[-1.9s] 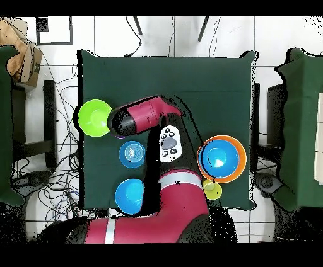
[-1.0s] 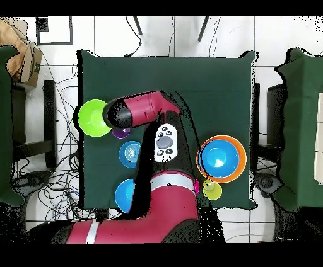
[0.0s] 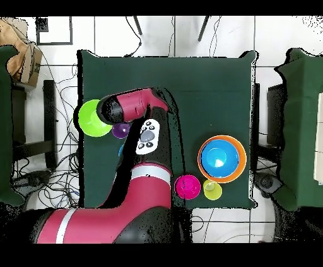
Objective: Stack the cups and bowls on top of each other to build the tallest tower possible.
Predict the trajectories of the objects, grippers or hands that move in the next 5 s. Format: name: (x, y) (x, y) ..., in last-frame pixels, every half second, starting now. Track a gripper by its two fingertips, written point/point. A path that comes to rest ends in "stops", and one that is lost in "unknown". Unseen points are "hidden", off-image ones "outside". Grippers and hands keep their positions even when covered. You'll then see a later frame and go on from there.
gripper: (136, 98)/(146, 99) (138, 105)/(147, 106) (136, 107)/(145, 109) (130, 104)/(139, 105) (120, 93)/(130, 94) (110, 87)/(120, 87) (107, 91)/(117, 91) (98, 97)/(108, 96) (91, 100)/(101, 98) (93, 100)/(103, 98) (98, 100)/(108, 99)

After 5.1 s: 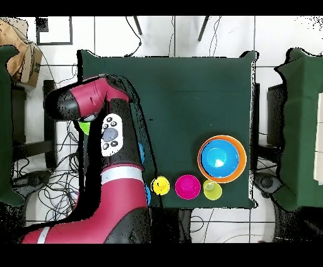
gripper: (100, 99)/(110, 98) (106, 100)/(116, 99) (113, 105)/(122, 104) (117, 112)/(125, 110) (119, 115)/(127, 113) (121, 110)/(130, 110) (126, 101)/(136, 101) (121, 99)/(132, 98) (112, 100)/(122, 99) (107, 97)/(117, 96) (107, 99)/(116, 97)

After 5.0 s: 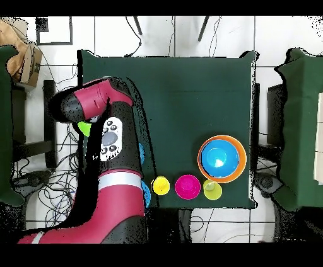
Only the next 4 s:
gripper: (106, 99)/(116, 97) (107, 98)/(116, 96) (109, 98)/(119, 96) (110, 100)/(119, 98) (110, 100)/(119, 99) (109, 97)/(118, 96) (107, 93)/(116, 91) stops

